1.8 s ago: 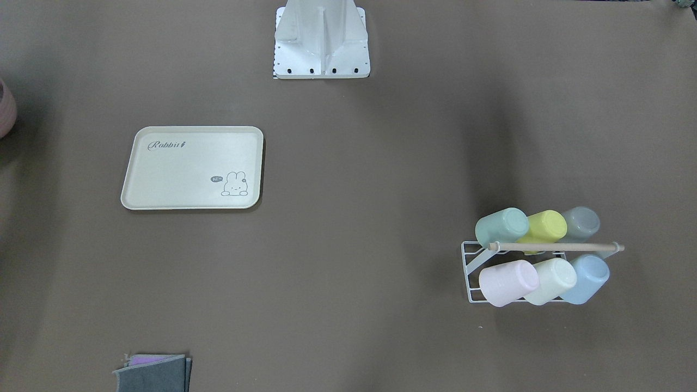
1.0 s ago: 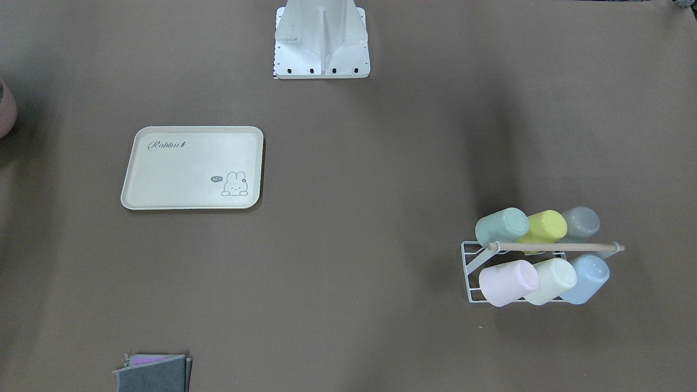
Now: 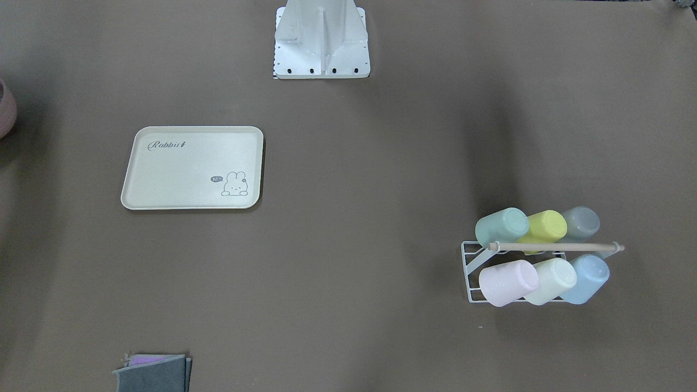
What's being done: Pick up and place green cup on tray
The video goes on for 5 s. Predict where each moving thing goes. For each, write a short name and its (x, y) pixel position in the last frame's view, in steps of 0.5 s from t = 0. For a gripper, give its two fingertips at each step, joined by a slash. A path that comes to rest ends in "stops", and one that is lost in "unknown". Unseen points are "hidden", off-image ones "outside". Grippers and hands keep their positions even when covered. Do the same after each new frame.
robot's left gripper: outside outside outside outside outside/(670, 104) (598, 114)/(548, 112) (509, 123)/(463, 109) (486, 158)/(459, 140) (487, 167)/(488, 156) (494, 175)/(513, 163) (490, 185)/(521, 172)
robot's right gripper: outside outside outside outside outside (42, 156)/outside (107, 163)/(68, 168) (126, 173)/(91, 179) (129, 176)/(105, 180) (134, 176)/(114, 179) (140, 177)/(121, 181)

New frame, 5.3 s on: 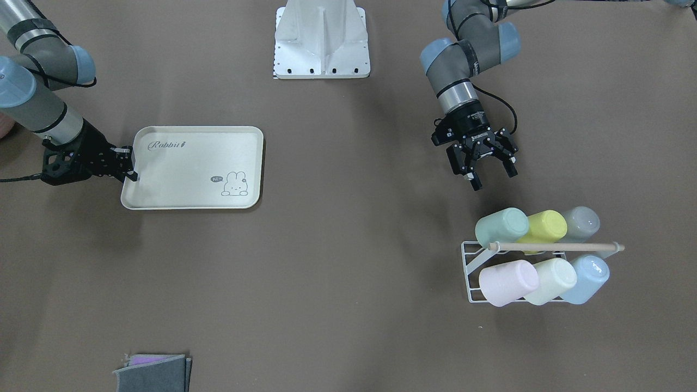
green cup: (502, 226) (502, 226) (502, 226) (503, 226) (503, 226) (505, 228) (507, 229) (511, 231) (515, 232) (517, 225) (519, 218)
white rabbit tray: (193, 168) (195, 167) (196, 166) (197, 164) (197, 163) (214, 167) (242, 175) (280, 181) (320, 185) (329, 186) (337, 186)
robot's left gripper: (480, 190)/(513, 177) (472, 202)/(504, 189) (480, 223)/(511, 209) (487, 231)/(519, 215) (491, 236)/(523, 219) (493, 241)/(524, 224) (497, 245)/(526, 230) (509, 250)/(533, 237) (508, 249)/(536, 237) (509, 243)/(537, 232) (511, 231)/(542, 222)
robot's right gripper: (138, 178)/(128, 180) (134, 179)/(132, 179) (134, 179)/(131, 180) (134, 180)/(132, 180) (134, 179)/(133, 179) (144, 178)/(142, 178) (183, 188)/(181, 188) (225, 190)/(223, 190) (252, 195)/(250, 195) (269, 200)/(267, 200) (276, 196)/(274, 196)

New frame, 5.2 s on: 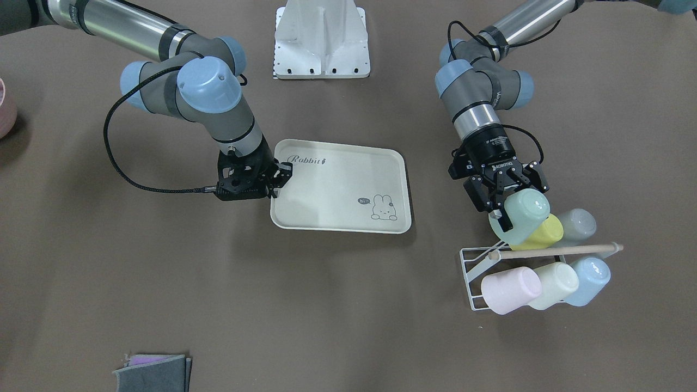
green cup: (519, 216) (546, 197) (567, 190) (553, 196) (525, 200) (489, 194) (453, 186) (415, 179) (385, 181) (355, 183) (337, 178)
robot's left gripper: (517, 225)/(549, 216) (540, 210)/(573, 202) (565, 201)/(597, 198) (553, 206)/(576, 211) (529, 212)/(533, 221) (496, 211)/(479, 213) (468, 210)/(440, 200) (423, 198)/(394, 179) (383, 201)/(357, 176) (352, 205)/(331, 178) (339, 194)/(323, 168)
robot's right gripper: (276, 196)/(274, 196) (275, 197)/(273, 197) (272, 198)/(270, 198) (271, 199)/(269, 199) (271, 201)/(269, 201) (273, 203)/(270, 203) (281, 203)/(250, 205) (233, 214)/(194, 214) (137, 217)/(94, 218) (30, 183)/outside outside

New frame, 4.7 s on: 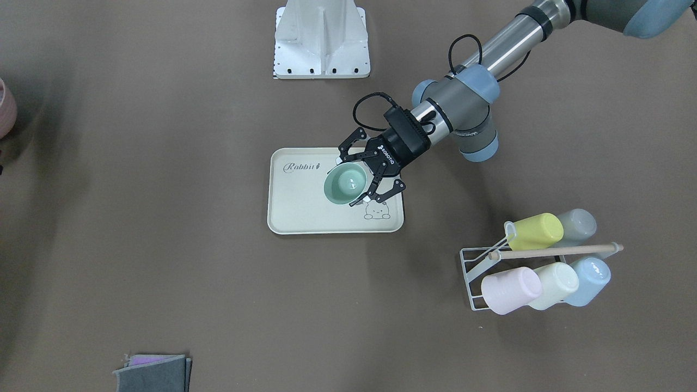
green cup: (346, 184) (333, 176) (327, 172) (323, 168) (323, 169) (323, 172) (323, 174) (322, 176) (321, 178) (314, 180) (311, 181)
robot's left gripper: (349, 203)/(330, 177) (335, 192)/(320, 166) (330, 187)/(316, 162) (325, 182)/(313, 158) (326, 185)/(315, 162) (328, 191)/(318, 169) (319, 187)/(309, 164) (322, 188)/(311, 164) (325, 190)/(313, 163) (324, 188)/(311, 158) (311, 168)/(294, 133)

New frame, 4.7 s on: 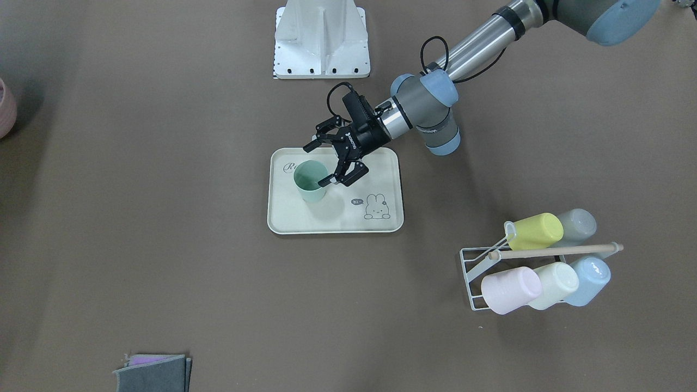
robot's left gripper: (319, 183)/(306, 151) (305, 163)/(288, 127) (321, 172)/(287, 141) (470, 244)/(410, 228) (624, 260)/(559, 256) (677, 232)/(625, 234) (694, 201)/(653, 209) outside/(687, 182) outside outside outside

